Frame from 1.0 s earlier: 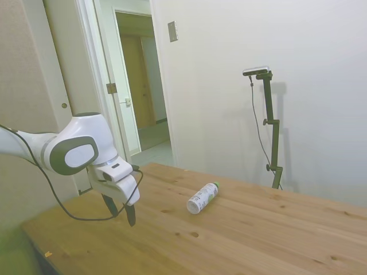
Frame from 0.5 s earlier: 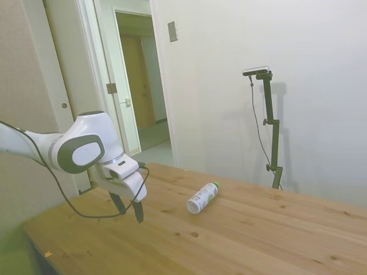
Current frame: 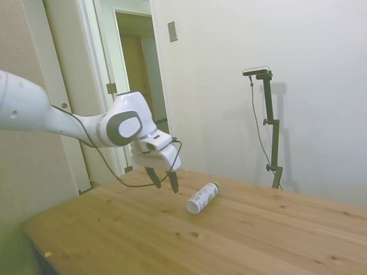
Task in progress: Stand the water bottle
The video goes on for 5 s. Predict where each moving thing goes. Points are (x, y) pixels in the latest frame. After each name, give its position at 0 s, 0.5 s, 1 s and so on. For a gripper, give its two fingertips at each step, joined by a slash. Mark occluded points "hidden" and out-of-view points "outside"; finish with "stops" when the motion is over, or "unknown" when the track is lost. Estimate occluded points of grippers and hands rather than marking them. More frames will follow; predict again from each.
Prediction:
white bottle with green cap: (203, 198) (203, 198) (203, 198) (203, 198) (203, 198) (202, 198) (199, 198) (194, 191) (188, 171) (184, 168) (188, 174)
gripper: (176, 190)/(161, 186) (207, 176)/(192, 173) (214, 180)/(201, 177) (220, 186)/(207, 182) (221, 188)/(208, 185) (221, 189)/(211, 186) (219, 189)/(213, 187) (212, 188)/(209, 186) (202, 158)/(199, 156) (205, 142)/(203, 141) (192, 163)/(190, 162)

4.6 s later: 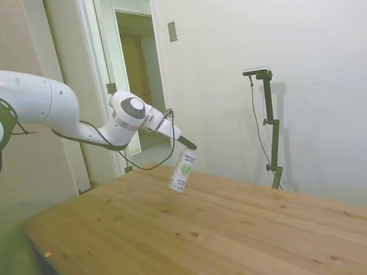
white bottle with green cap: (183, 168) (189, 175) (196, 180) (202, 175) (218, 169) (224, 165) (225, 170) (226, 174) stops
gripper: (203, 143)/(201, 142) (194, 164)/(192, 163) (201, 156)/(198, 156) (205, 150)/(202, 149) (217, 142)/(215, 141) (224, 142)/(222, 141) (225, 149)/(224, 148) (226, 152)/(225, 151) (227, 152)/(223, 150) (218, 160)/(211, 155) (190, 176)/(181, 170)

